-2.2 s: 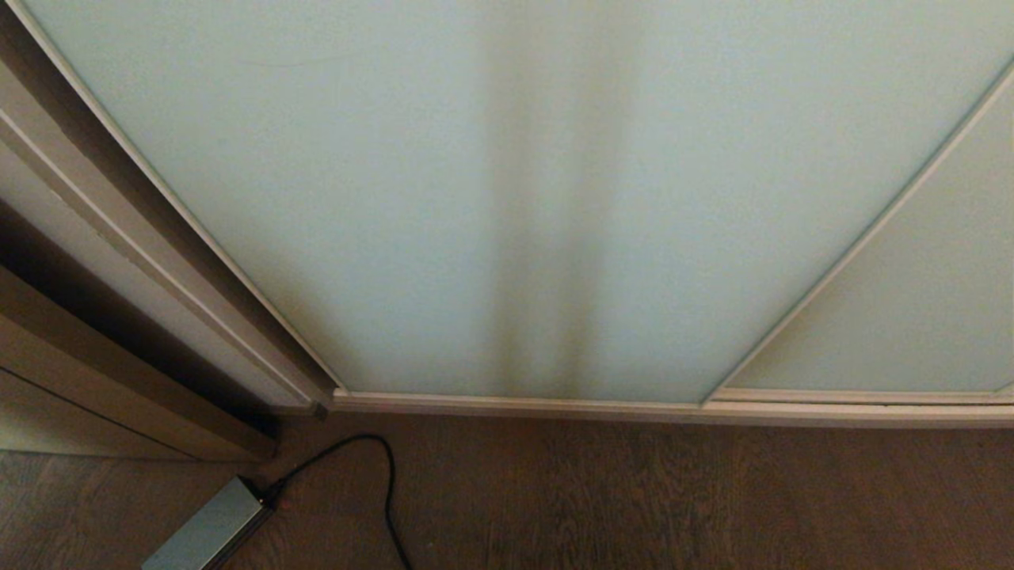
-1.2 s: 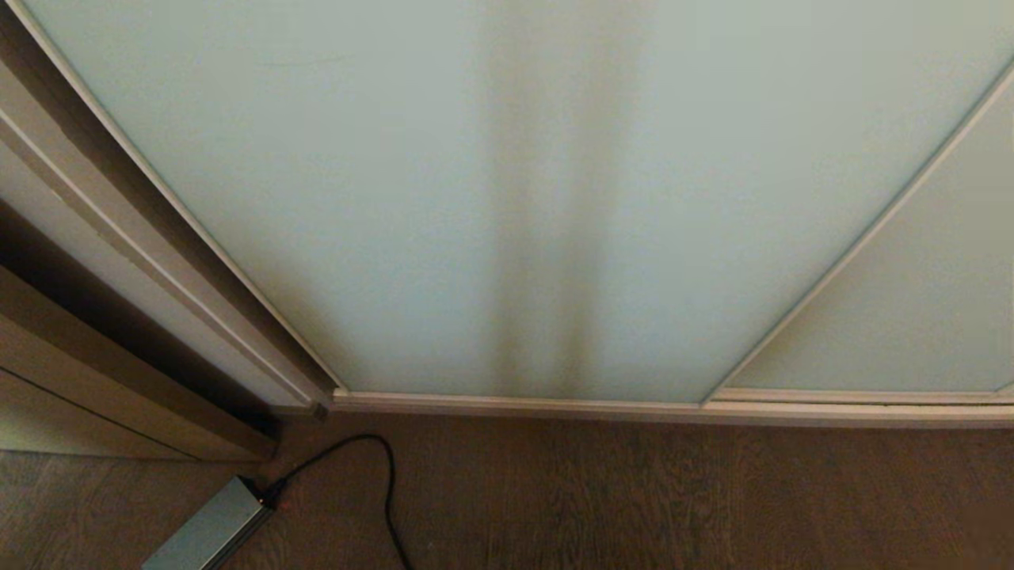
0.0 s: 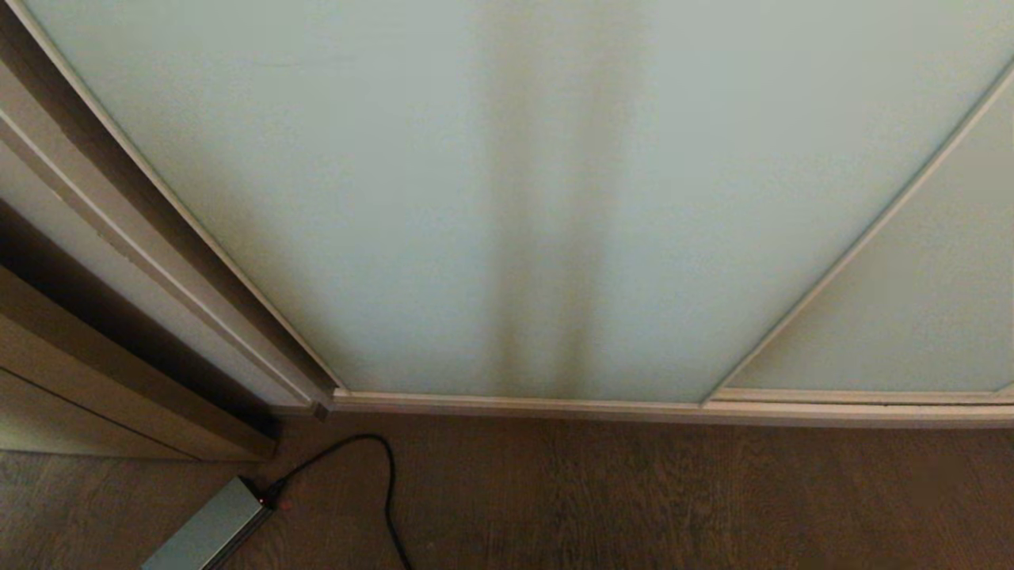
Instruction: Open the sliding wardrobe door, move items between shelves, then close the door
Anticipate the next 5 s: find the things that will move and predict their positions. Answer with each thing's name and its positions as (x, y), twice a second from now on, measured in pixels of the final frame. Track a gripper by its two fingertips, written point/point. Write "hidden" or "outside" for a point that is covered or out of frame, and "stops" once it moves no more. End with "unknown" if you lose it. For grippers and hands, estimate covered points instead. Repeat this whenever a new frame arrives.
frosted glass sliding door: (523, 166) (523, 166) (523, 166) (523, 166) (523, 166) (523, 166) (523, 166) (525, 166) (537, 166) (582, 169) (638, 174)

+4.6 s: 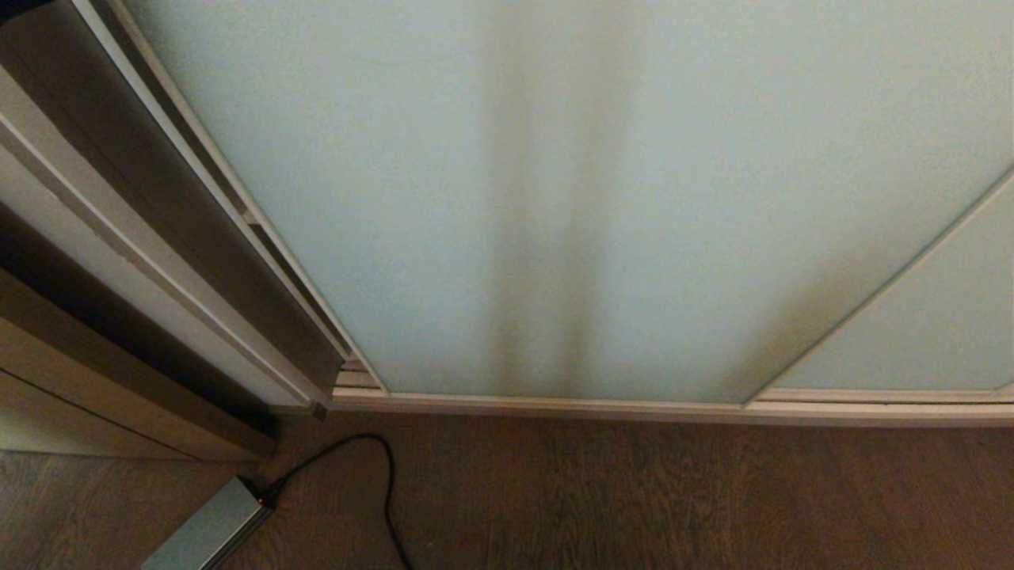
frosted glass sliding door: (593, 169) (649, 175) (688, 182) (724, 188) (748, 194) (761, 197) (770, 199) (773, 199) (776, 200) (791, 205) (822, 214)
robot's left gripper: outside outside outside outside outside outside outside outside outside (541, 8)/(543, 7) (619, 14)/(621, 14)

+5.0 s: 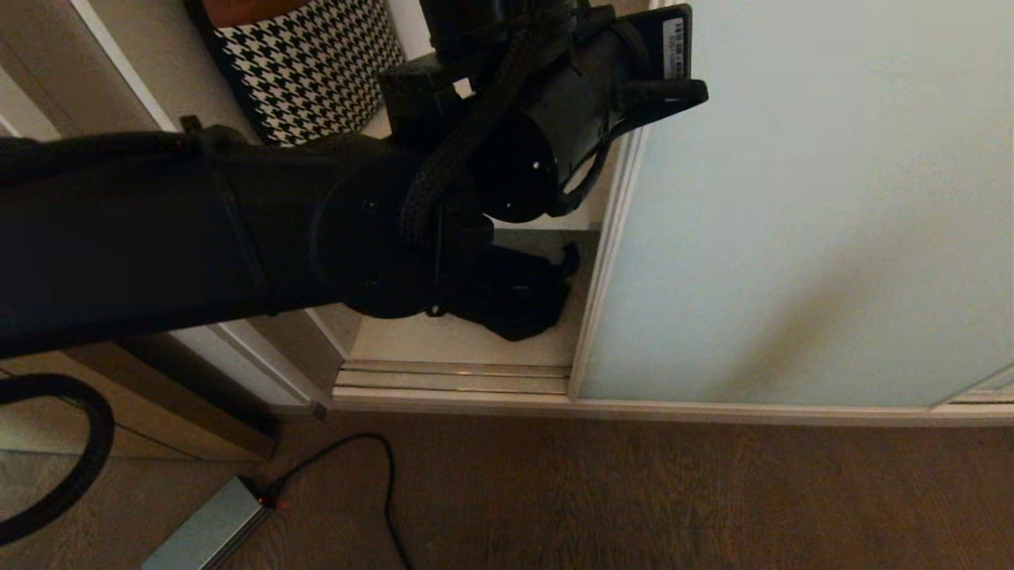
frosted glass sliding door: (822, 214) (847, 225) (872, 236) (895, 247) (907, 254) (914, 259) (916, 260) (916, 260) (917, 263) (920, 269) (923, 278)
black shoulder bag: (494, 287) (494, 287) (494, 287) (494, 287) (494, 287) (494, 287) (494, 287) (494, 287) (494, 275) (492, 252) (489, 221)
robot's left gripper: (619, 14)/(621, 14) outside (188, 84)/(191, 85) outside outside outside outside stops

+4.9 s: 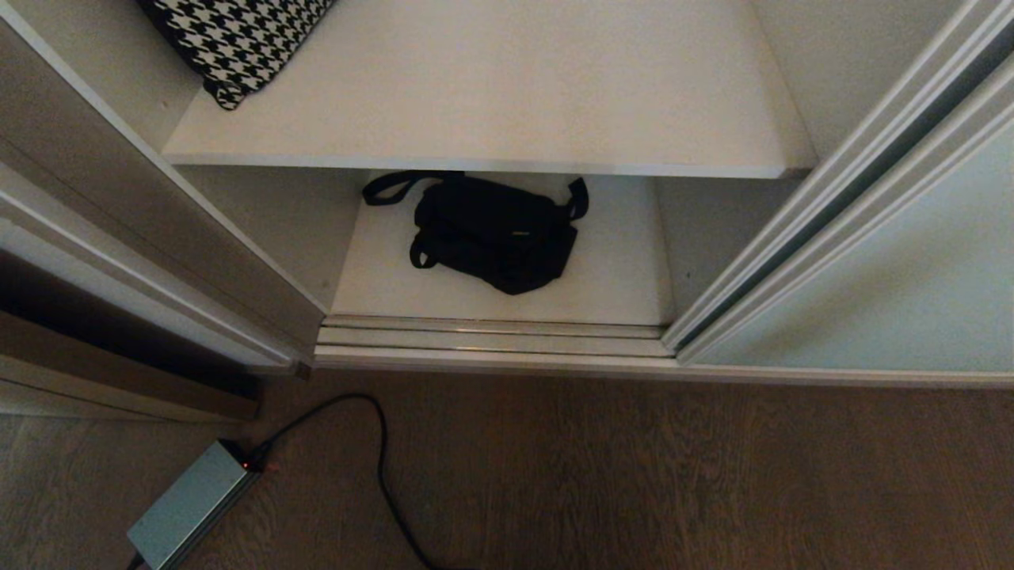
black shoulder bag: (490, 230) (487, 198) (484, 165) (482, 144) stops
robot's left gripper: outside outside outside outside outside outside (234, 495)/(235, 494) (324, 359)/(325, 359) (361, 280)/(362, 280) (393, 253)/(402, 242) (399, 246)/(420, 220)

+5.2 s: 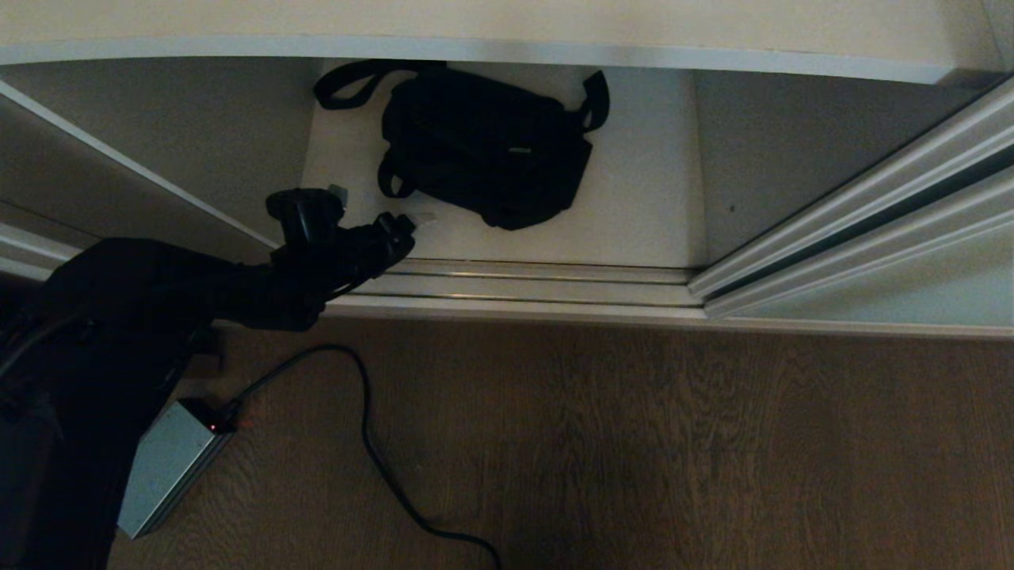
frosted glass sliding door: (935, 282) (935, 282) (935, 282) (937, 302) (943, 349) stops
black shoulder bag: (482, 144) (482, 144) (482, 144) (483, 157) (485, 188) stops
robot's left gripper: (397, 240)/(420, 213) (407, 225)/(431, 195) (414, 225)/(439, 194) (420, 232)/(444, 200) (423, 236)/(448, 206) (425, 228)/(449, 197) (431, 237)/(453, 211) (429, 238)/(451, 214) (421, 225)/(442, 203) (426, 226)/(438, 213) (433, 225)/(434, 225)

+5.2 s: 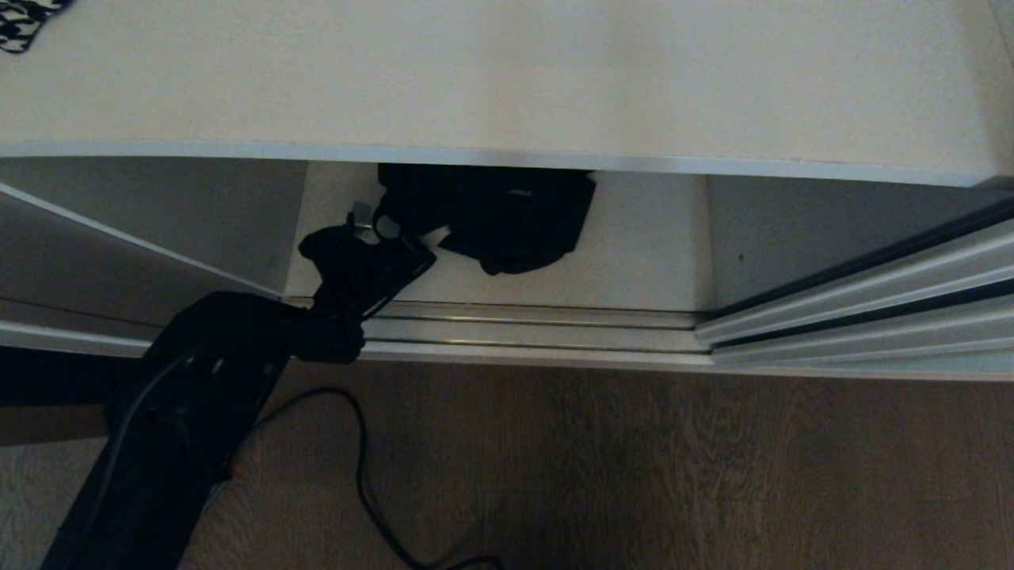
frosted glass sliding door: (943, 352) (943, 352) (943, 352) (942, 346) (939, 313) (933, 268) stops
black shoulder bag: (485, 190) (479, 199) (482, 216) (483, 216) (482, 210) (481, 208) (474, 220) (457, 256) (440, 291) (364, 349) (235, 361)
robot's left gripper: (433, 226)/(434, 226) (425, 227)/(426, 227) (431, 244)/(432, 244) (436, 247)/(437, 247) (436, 244)/(437, 243) (435, 241)/(436, 240) (430, 242)/(431, 242) (423, 261)/(424, 260) (387, 254)/(388, 253) (299, 309)/(300, 308) (60, 284)/(62, 284)

